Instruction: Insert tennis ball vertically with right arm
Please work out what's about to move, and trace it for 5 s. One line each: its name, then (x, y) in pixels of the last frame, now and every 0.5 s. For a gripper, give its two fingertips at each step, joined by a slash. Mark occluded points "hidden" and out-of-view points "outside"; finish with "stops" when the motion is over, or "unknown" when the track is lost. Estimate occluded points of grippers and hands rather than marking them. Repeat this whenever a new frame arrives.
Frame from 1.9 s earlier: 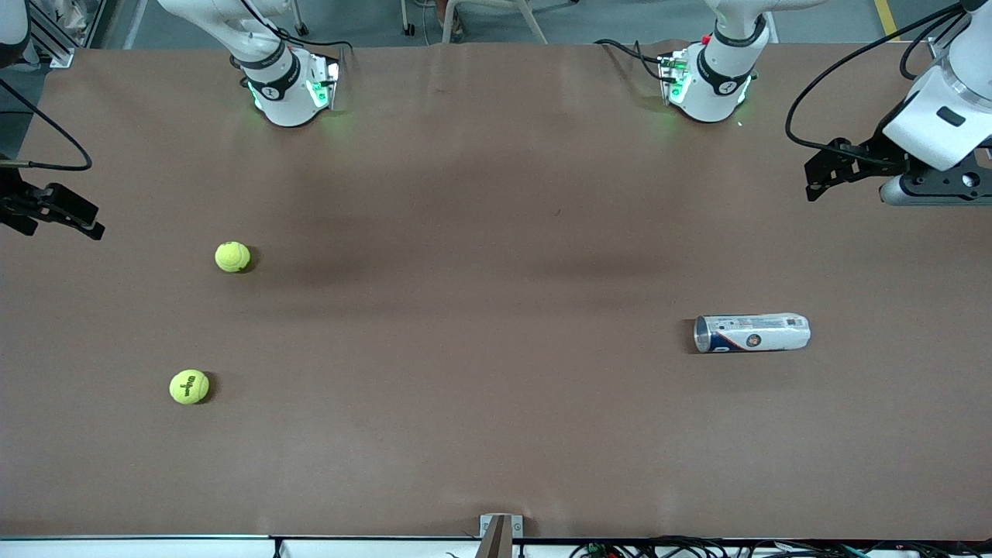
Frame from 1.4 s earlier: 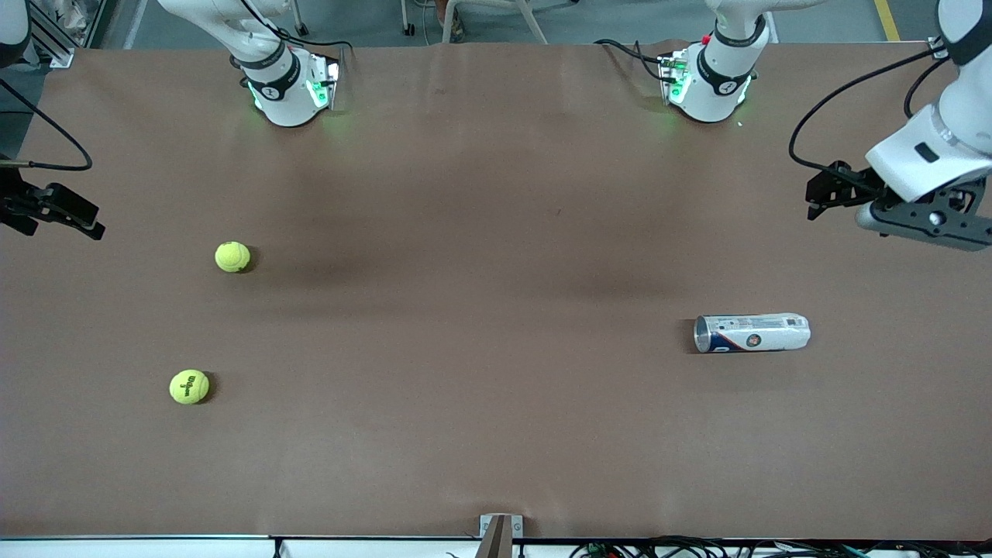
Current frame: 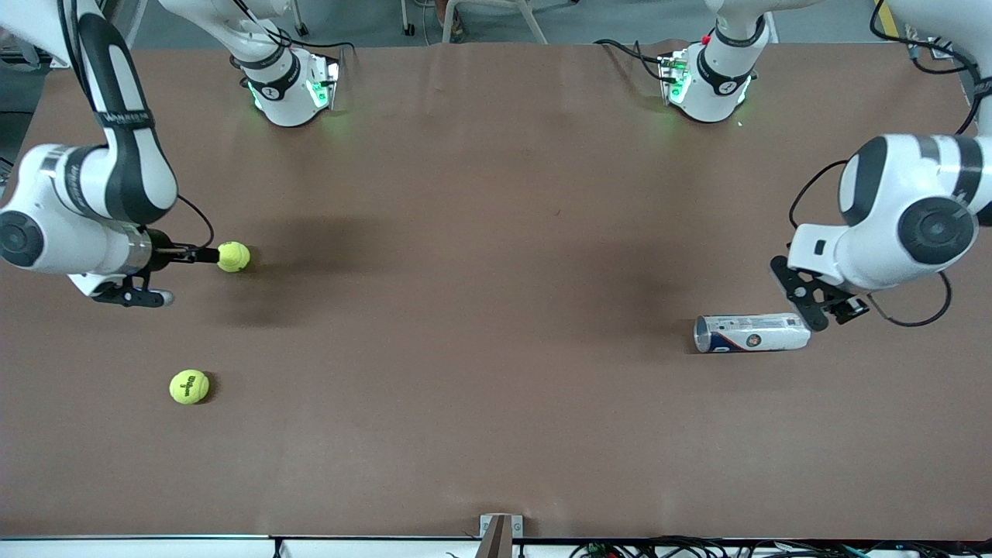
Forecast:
yellow tennis ball: (233, 257) (233, 257) (233, 257) (233, 257) (233, 257) (233, 257) (229, 259) (196, 273) (191, 281) (193, 289) (220, 293)
tennis ball can with white label: (752, 333) (752, 333) (752, 333) (752, 333) (752, 333) (752, 333) (752, 333) (752, 333) (717, 333) (673, 332) (586, 315)
robot's left gripper: (793, 265)/(822, 308) (788, 274)/(807, 318) (775, 286)/(788, 329) (759, 293)/(772, 335) (752, 301)/(765, 341) (750, 303)/(763, 343) (743, 309)/(755, 347) (744, 316)/(754, 348) (732, 319)/(740, 347) (672, 315)/(674, 345) (586, 295)/(589, 327)
robot's right gripper: (174, 252)/(216, 256) (199, 252)/(238, 256) (205, 249)/(244, 252) (208, 252)/(246, 254) (210, 253)/(248, 255) (216, 252)/(248, 254) (219, 254)/(245, 255) (176, 269)/(207, 270) (182, 279)/(214, 278) (177, 286)/(211, 284) (207, 290)/(238, 288)

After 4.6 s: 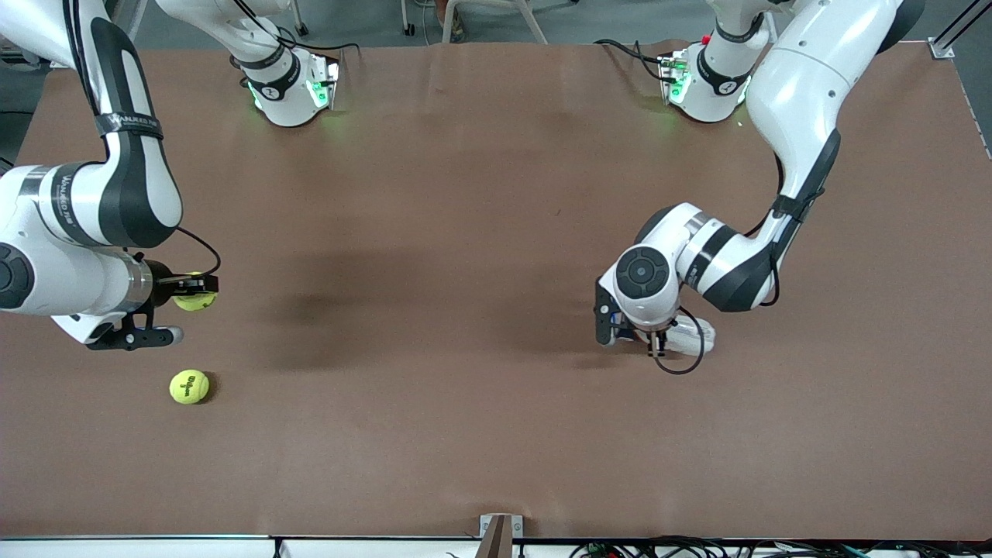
yellow tennis ball: (194, 291) (229, 293) (264, 292) (314, 283) (365, 276) (390, 284) (412, 292) (425, 297) (437, 303) (440, 305) (446, 308)
tennis ball can with white label: (659, 330) (562, 310) (496, 310) (465, 308) (443, 307) stops
robot's left gripper: (655, 313)/(657, 343) (565, 295)/(568, 328) (497, 300)/(500, 332) (453, 298)/(458, 329) (441, 298)/(448, 327) stops
robot's right gripper: (181, 288)/(215, 286) (216, 290)/(247, 287) (253, 290)/(281, 286) (289, 284)/(316, 280) (359, 270)/(387, 267) (396, 280)/(424, 277) (405, 285)/(433, 282) (414, 289)/(441, 286) (412, 290)/(452, 287) (273, 336)/(313, 342) (159, 373)/(205, 370)

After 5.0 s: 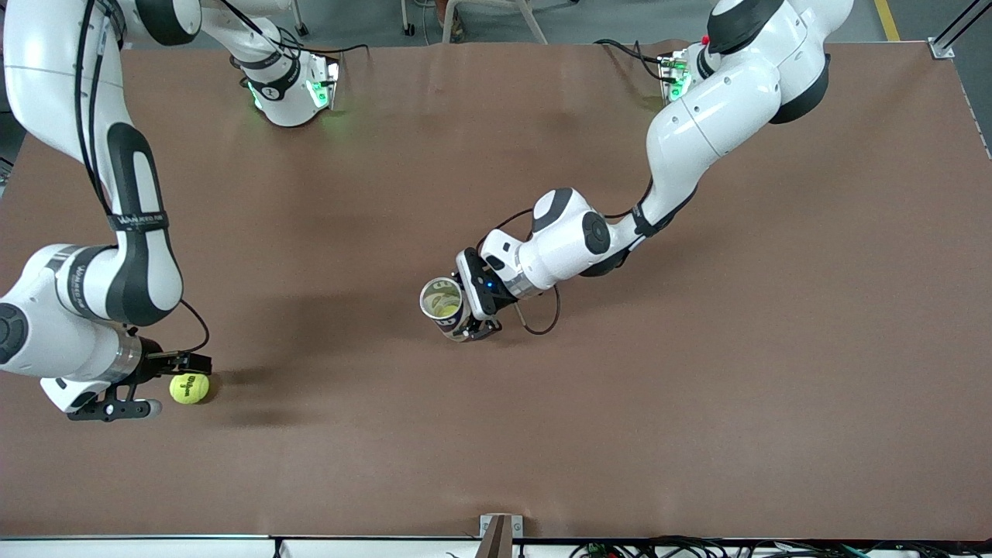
yellow tennis ball with black mark: (189, 386) (189, 386) (189, 386) (188, 386) (190, 389) (227, 366) (347, 322) (410, 307) (423, 301) (435, 294) (444, 291)
robot's right gripper: (162, 371)/(208, 369) (140, 386)/(187, 380) (158, 382)/(202, 376) (165, 387)/(204, 382) (170, 390)/(200, 385) (206, 370)/(232, 366) (346, 317)/(370, 316) (399, 305)/(425, 307) (417, 293)/(443, 295) (426, 287)/(452, 288) (427, 285)/(453, 286)

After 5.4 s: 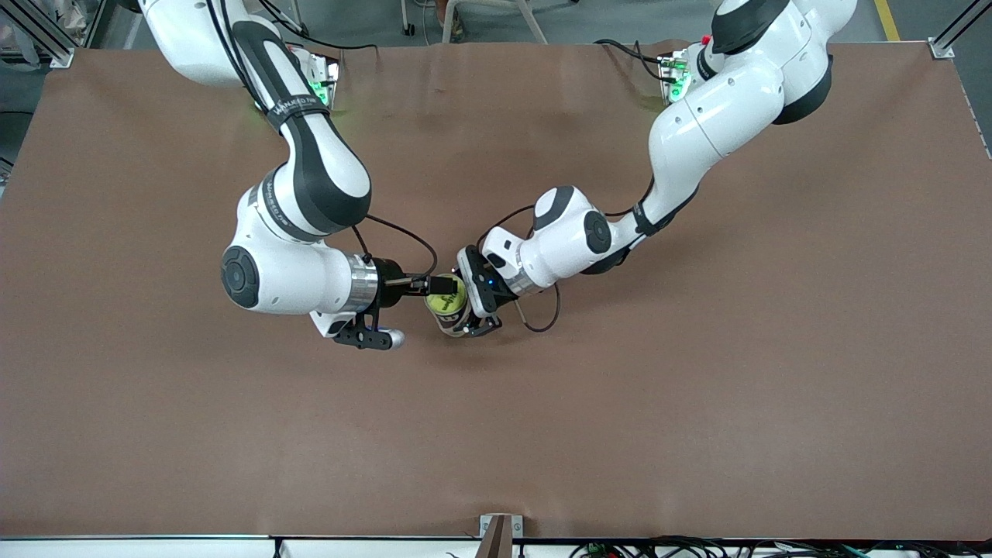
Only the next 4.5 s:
robot's left gripper: (443, 292)/(454, 329) (443, 290)/(454, 328) (459, 285)/(470, 325) (510, 285)/(523, 326) (566, 297)/(598, 331) (649, 319)/(696, 334) (769, 305)/(831, 307) (814, 228)/(882, 226) (824, 195)/(891, 192) (821, 191)/(888, 188)
robot's right gripper: (420, 284)/(454, 285) (350, 302)/(390, 308) (157, 310)/(209, 321) (59, 298)/(116, 307) (1, 273)/(71, 275) (28, 242)/(94, 243) (42, 222)/(105, 224) stops

